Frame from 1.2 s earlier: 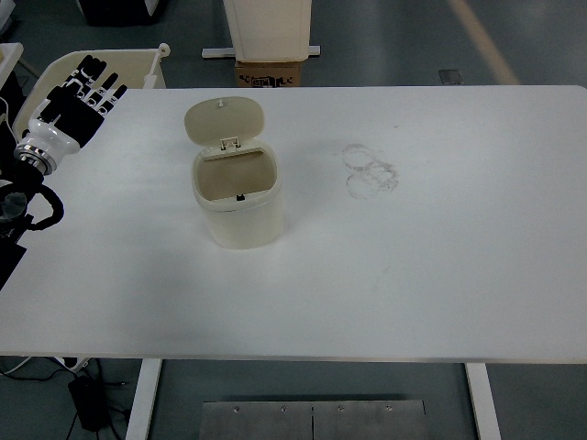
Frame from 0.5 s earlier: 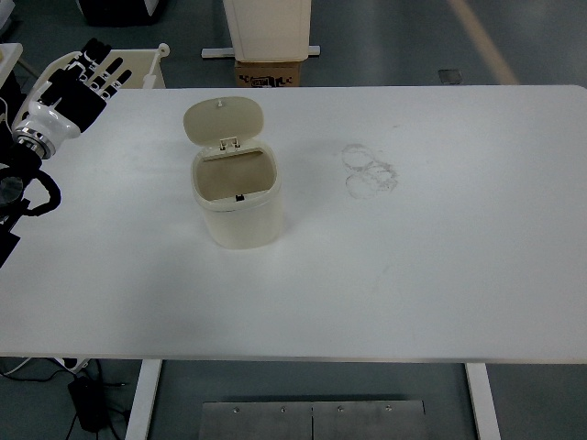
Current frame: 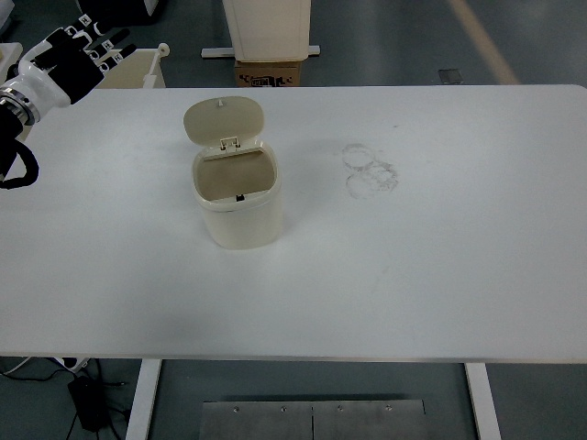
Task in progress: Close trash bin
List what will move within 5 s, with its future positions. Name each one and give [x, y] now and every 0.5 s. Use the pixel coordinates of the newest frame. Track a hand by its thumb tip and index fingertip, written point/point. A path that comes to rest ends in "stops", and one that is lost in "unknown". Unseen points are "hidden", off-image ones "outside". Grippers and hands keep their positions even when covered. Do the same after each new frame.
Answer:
small cream lidded trash bin: [236, 183] [236, 183] [236, 183] [236, 183] [236, 184] [236, 187] [237, 192] stops
black and white robot hand: [86, 40]/[104, 11] [129, 51]/[138, 14] [189, 87]/[192, 30] [199, 114]/[218, 40] [192, 152]/[227, 77] [212, 173]/[254, 98] [222, 198]/[271, 125] [223, 225]/[272, 155] [223, 241]/[272, 172] [226, 241]/[275, 171] [228, 216]/[280, 144]

